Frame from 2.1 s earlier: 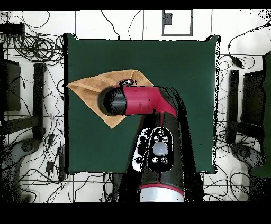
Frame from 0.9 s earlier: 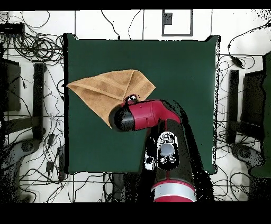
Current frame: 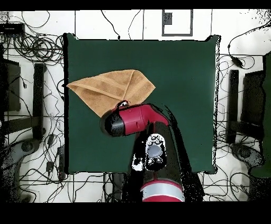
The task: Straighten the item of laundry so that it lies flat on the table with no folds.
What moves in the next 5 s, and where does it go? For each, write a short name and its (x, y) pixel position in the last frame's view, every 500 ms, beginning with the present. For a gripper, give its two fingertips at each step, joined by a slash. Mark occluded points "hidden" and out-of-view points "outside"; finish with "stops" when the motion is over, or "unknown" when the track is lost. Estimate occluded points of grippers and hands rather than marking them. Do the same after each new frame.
gripper: (136, 109)/(136, 109) (135, 115)/(135, 115) (139, 121)/(139, 121) (140, 124)/(140, 124) (138, 122)/(138, 122) (142, 120)/(142, 120) (153, 118)/(153, 118) (158, 111)/(158, 111) (154, 108)/(154, 108) (150, 117)/(150, 117) (145, 120)/(145, 120)

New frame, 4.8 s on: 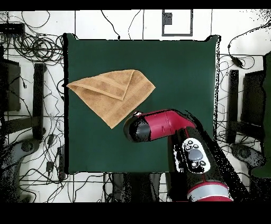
gripper: (147, 120)/(147, 120) (142, 120)/(142, 120) (147, 123)/(147, 123) (155, 128)/(155, 128) (153, 127)/(153, 127) (151, 126)/(151, 126) (143, 125)/(143, 125) (138, 129)/(138, 129) stops

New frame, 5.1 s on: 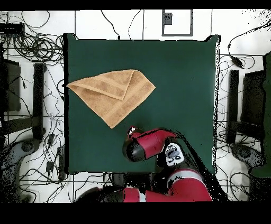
gripper: (143, 129)/(143, 129) (156, 135)/(156, 135) (160, 135)/(160, 135) (155, 127)/(155, 127) (152, 121)/(152, 121) (152, 121)/(152, 121) (152, 121)/(152, 121) (149, 119)/(149, 119) (142, 109)/(142, 109) (143, 104)/(143, 104) (141, 103)/(141, 103)

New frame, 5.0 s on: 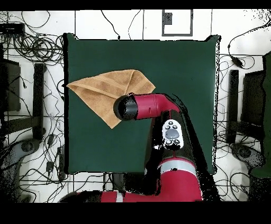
gripper: (141, 103)/(141, 103) (134, 99)/(134, 99) (132, 96)/(132, 96) (132, 96)/(132, 96) (132, 96)/(132, 96) (136, 92)/(136, 92) (136, 89)/(136, 89) (133, 90)/(133, 90) (130, 89)/(130, 89) (126, 90)/(126, 90) (126, 92)/(127, 92)

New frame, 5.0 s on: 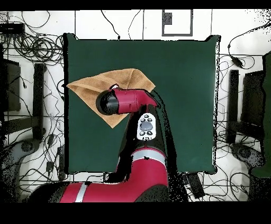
gripper: (126, 92)/(126, 92) (124, 89)/(129, 95) (124, 89)/(129, 95) (125, 89)/(130, 95) (122, 92)/(128, 98) (123, 91)/(127, 96) (125, 93)/(125, 93) (125, 93)/(125, 93) (125, 93)/(125, 93) (125, 93)/(125, 93) (129, 95)/(129, 95)

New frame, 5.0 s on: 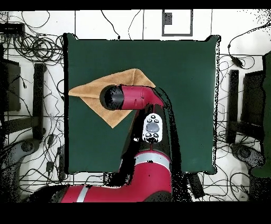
gripper: (130, 95)/(130, 95) (130, 94)/(130, 94) (124, 88)/(125, 89) (115, 79)/(119, 87) (112, 75)/(113, 76) (115, 77)/(115, 77) (137, 75)/(137, 75) (156, 87)/(156, 87) (151, 95)/(151, 95) (142, 95)/(142, 95) (135, 94)/(135, 94)

